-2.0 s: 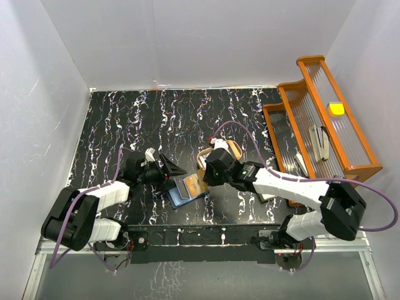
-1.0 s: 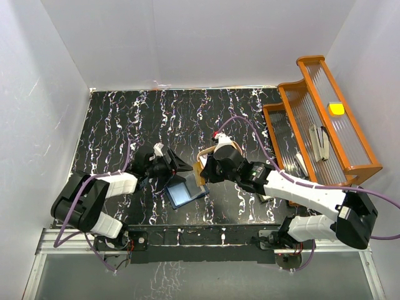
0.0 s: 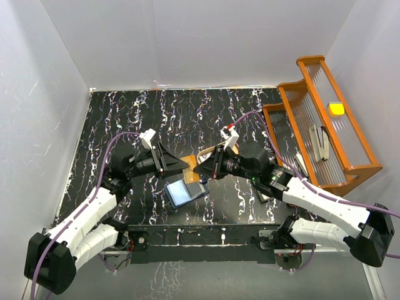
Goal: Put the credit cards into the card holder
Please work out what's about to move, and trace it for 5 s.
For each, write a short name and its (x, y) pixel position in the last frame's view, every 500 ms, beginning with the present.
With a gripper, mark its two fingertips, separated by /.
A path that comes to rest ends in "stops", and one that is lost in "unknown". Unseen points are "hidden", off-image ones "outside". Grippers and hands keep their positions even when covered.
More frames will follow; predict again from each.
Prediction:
orange credit card: (190, 169) (187, 172) (181, 181) (178, 185) (178, 187) (179, 185) (178, 186) (180, 187) (180, 187) (179, 189) (179, 191)
robot's left gripper: (185, 169)/(188, 164) (183, 167)/(183, 167) (176, 177)/(177, 177) (174, 182)/(174, 181) (173, 184)/(174, 184) (174, 182)/(174, 182) (174, 182)/(174, 181) (176, 182)/(176, 182) (176, 184)/(177, 184) (175, 185)/(176, 184) (175, 189)/(176, 188)
robot's right gripper: (194, 169)/(195, 169) (194, 171)/(199, 171) (200, 183)/(207, 183) (202, 188)/(206, 188) (197, 195)/(201, 194) (198, 194)/(203, 193) (196, 191)/(201, 190) stops

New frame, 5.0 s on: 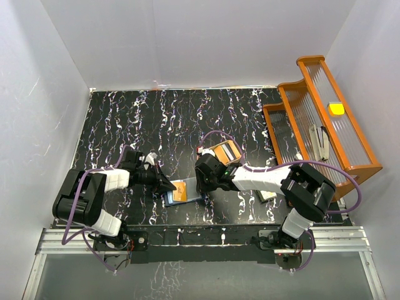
orange credit card: (179, 191) (180, 190) (180, 190) (181, 189) (182, 188) (184, 189) (186, 190) (188, 189) stops
robot's left gripper: (175, 189)/(176, 188) (175, 189)/(175, 188) (174, 189)/(175, 188) (176, 187)/(177, 186) (178, 185)/(179, 185) (180, 187)/(180, 187) (182, 186)/(183, 186) (181, 186)/(187, 182) (179, 188)/(185, 183) (185, 188)/(189, 185) (181, 186)/(189, 181)

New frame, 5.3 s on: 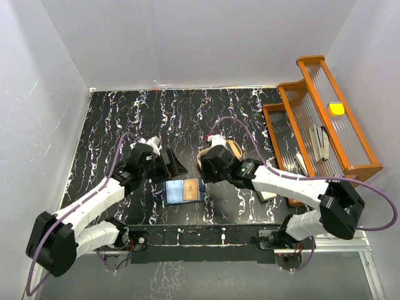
robot's left gripper: (171, 177)/(187, 171) (157, 171)/(177, 168) (152, 172)/(172, 171) (151, 173)/(172, 172) (155, 178)/(175, 175) (172, 178)/(183, 174) (181, 167)/(188, 162) (189, 165)/(193, 162) (194, 165)/(196, 163) stops
robot's right gripper: (202, 175)/(211, 173) (213, 147)/(227, 144) (216, 154)/(231, 149) (223, 149)/(228, 148) (220, 149)/(222, 148) (221, 146)/(236, 144) (221, 147)/(238, 145) (219, 151)/(236, 149) (211, 149)/(225, 148) (211, 154)/(224, 153) (211, 156)/(227, 154)

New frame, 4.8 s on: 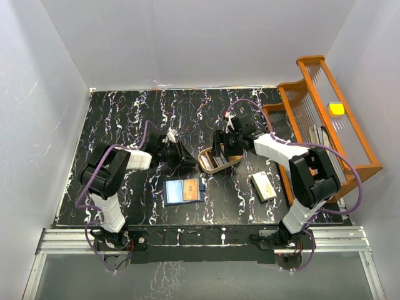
gold card with black stripe: (221, 156) (223, 155) (224, 155) (225, 154) (227, 153) (230, 151) (233, 149) (216, 160) (199, 171) (188, 182) (190, 189)
robot's left gripper: (195, 165)/(198, 162) (196, 164)/(198, 162) (197, 164)/(199, 162) (198, 163)/(200, 161) (199, 164)/(201, 162) (198, 164)/(201, 162) (190, 166)/(195, 162) (175, 171)/(180, 169) (169, 183)/(169, 183) (168, 189)/(168, 188) (168, 191)/(169, 190)
robot's right gripper: (211, 156)/(225, 155) (215, 153)/(231, 151) (220, 150)/(238, 147) (219, 152)/(234, 149) (222, 150)/(229, 149) (228, 145)/(229, 145) (234, 144)/(236, 144) (224, 147)/(225, 147) (203, 164)/(204, 164) (186, 178)/(187, 178) (188, 185)/(189, 185)

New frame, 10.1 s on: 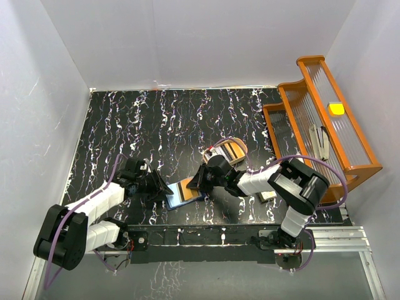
robot's left gripper: (167, 198)/(172, 193) (167, 197)/(172, 194) (169, 196)/(171, 194) (170, 195)/(172, 194) (170, 195)/(172, 194) (171, 194)/(172, 192) (173, 190)/(175, 189) (174, 190)/(176, 189) (171, 192)/(175, 189) stops
robot's right gripper: (187, 186)/(188, 186) (188, 187)/(189, 187) (186, 188)/(188, 188) (183, 186)/(189, 187) (183, 186)/(193, 187) (186, 186)/(197, 187) (182, 188)/(193, 188) (175, 189)/(185, 189) (176, 190)/(187, 190) stops

